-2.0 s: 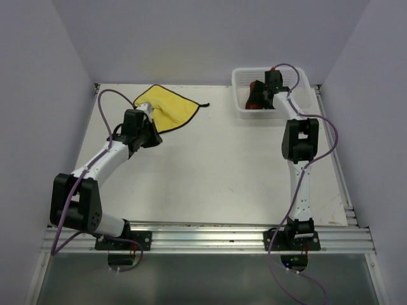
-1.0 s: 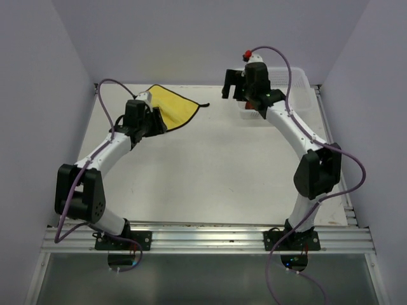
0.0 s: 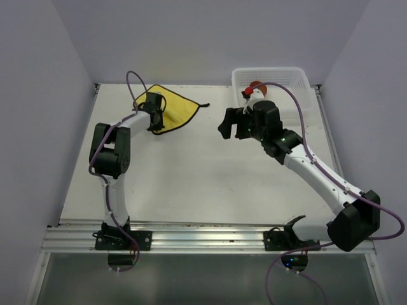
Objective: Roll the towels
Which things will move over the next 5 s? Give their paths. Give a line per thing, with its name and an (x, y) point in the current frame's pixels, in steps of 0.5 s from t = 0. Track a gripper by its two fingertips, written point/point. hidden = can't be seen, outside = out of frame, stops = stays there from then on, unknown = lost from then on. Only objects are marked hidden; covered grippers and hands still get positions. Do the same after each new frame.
yellow and black towel: (167, 109) (168, 125) (168, 139) (168, 139) (168, 139) (168, 139) (167, 139) (166, 139) (165, 136) (163, 144) (162, 148)
robot's left gripper: (157, 129)/(157, 129) (161, 140)/(161, 140) (157, 144)/(158, 144) (158, 161)/(168, 161) (158, 164)/(166, 163) (161, 164)/(161, 164) (159, 163)/(159, 163) (157, 162)/(157, 162) (157, 151)/(157, 151) (152, 153)/(152, 153) (151, 161)/(151, 161)
robot's right gripper: (219, 128)/(238, 125) (225, 140)/(239, 138) (215, 155)/(224, 154) (202, 130)/(209, 129) (213, 134)/(221, 133) (211, 132)/(220, 131) (208, 136)/(215, 136) (209, 137)/(209, 137) (216, 134)/(218, 134) (204, 149)/(212, 148) (204, 155)/(210, 154)

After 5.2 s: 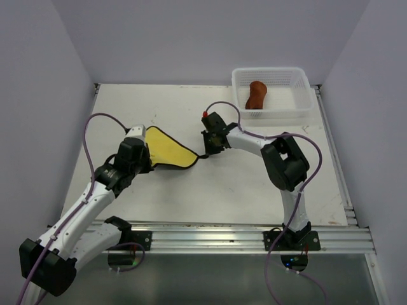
yellow and black towel: (162, 149) (177, 150) (197, 160) (203, 177) (200, 179) (195, 172) (195, 142) (206, 151) (210, 169) (205, 164) (201, 157)
robot's left gripper: (151, 161)/(151, 161) (153, 158)/(153, 158) (161, 161)/(161, 161) (162, 168)/(162, 168) (161, 168)/(161, 168) (165, 155)/(165, 155) (167, 128)/(167, 128) (167, 142)/(167, 142) (177, 144)/(177, 144) (182, 135)/(182, 135) (174, 138)/(174, 138)
robot's right gripper: (207, 154)/(208, 154) (220, 149)/(220, 149) (254, 152)/(254, 152) (261, 166)/(261, 166) (252, 161)/(252, 161) (238, 139)/(238, 139) (237, 117)/(237, 117) (254, 130)/(254, 130) (249, 130)/(249, 130) (239, 131)/(239, 131) (242, 126)/(242, 126)

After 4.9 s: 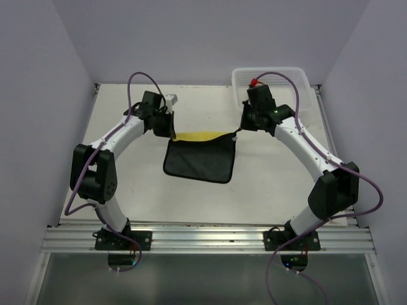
yellow and black towel: (201, 157) (199, 160) (199, 161) (198, 163) stops
robot's left gripper: (175, 137)/(175, 137) (171, 143)/(172, 143) (172, 147)/(173, 147) (167, 158)/(168, 158) (166, 158)/(167, 158) (164, 164)/(167, 165) (161, 165)/(168, 167) (159, 169)/(167, 171) (158, 164)/(163, 164) (162, 165)/(164, 165) (161, 167)/(164, 167)
robot's right gripper: (242, 126)/(242, 126) (242, 138)/(242, 138) (241, 153)/(241, 153) (238, 168)/(238, 168) (237, 172)/(237, 172) (236, 174)/(236, 174) stops

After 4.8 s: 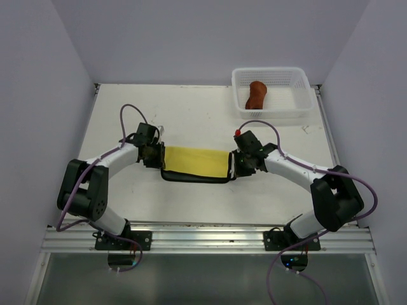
robot's left gripper: (160, 167)/(165, 166) (162, 168)/(162, 168) (161, 164)/(161, 164) (161, 162)/(161, 162) (161, 171)/(161, 171) (161, 168)/(161, 168) (161, 166)/(161, 166) (160, 174)/(160, 174) (163, 178)/(163, 178) (156, 176)/(161, 176) (167, 152)/(167, 152)
robot's right gripper: (235, 176)/(235, 176) (235, 177)/(235, 177) (235, 176)/(235, 176) (237, 174)/(237, 174) (238, 176)/(238, 176) (239, 176)/(239, 176) (241, 176)/(241, 176) (241, 175)/(241, 175) (239, 176)/(239, 176) (235, 175)/(243, 175) (229, 158)/(230, 158)

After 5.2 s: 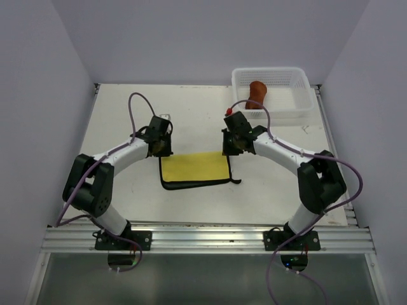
yellow and black towel: (195, 170) (195, 170) (193, 170) (194, 169) (194, 168) (193, 168) (191, 168) (191, 168) (191, 168) (198, 167) (204, 165)
robot's left gripper: (169, 154)/(169, 154) (169, 157)/(169, 157) (168, 157)/(168, 157) (167, 156)/(167, 156) (166, 156)/(166, 156) (165, 156)/(165, 156) (165, 146)/(169, 146) (158, 153)/(165, 152) (149, 162)/(156, 160) (146, 163)/(153, 161) (154, 167)/(157, 167)
robot's right gripper: (223, 154)/(223, 154) (191, 157)/(191, 157) (188, 159)/(189, 159) (203, 156)/(205, 157) (210, 154)/(213, 155) (216, 153)/(221, 153) (221, 146)/(228, 146) (222, 164)/(228, 164) (223, 167)/(229, 166) (228, 167)/(228, 167) (244, 158)/(244, 158)

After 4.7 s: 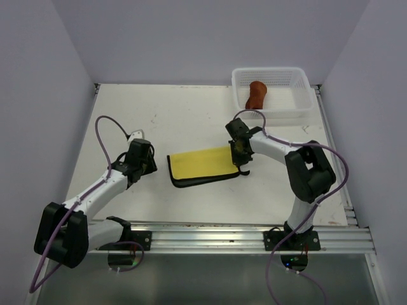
robot's left gripper: (147, 167)/(154, 165) (161, 168)/(162, 168) (174, 168)/(174, 168) (178, 171)/(178, 171) (179, 171)/(179, 171) (179, 171)/(180, 171) (179, 171)/(180, 171) (179, 171)/(180, 171) (177, 173)/(177, 173) (171, 171)/(171, 171) (173, 167)/(173, 167)
robot's right gripper: (238, 165)/(238, 165) (239, 153)/(239, 153) (219, 157)/(219, 157) (205, 159)/(205, 159) (194, 168)/(194, 168) (189, 171)/(189, 171) (186, 172)/(186, 172) (182, 173)/(186, 172) (186, 165)/(190, 163) (193, 166)/(197, 164) (185, 176)/(190, 174)

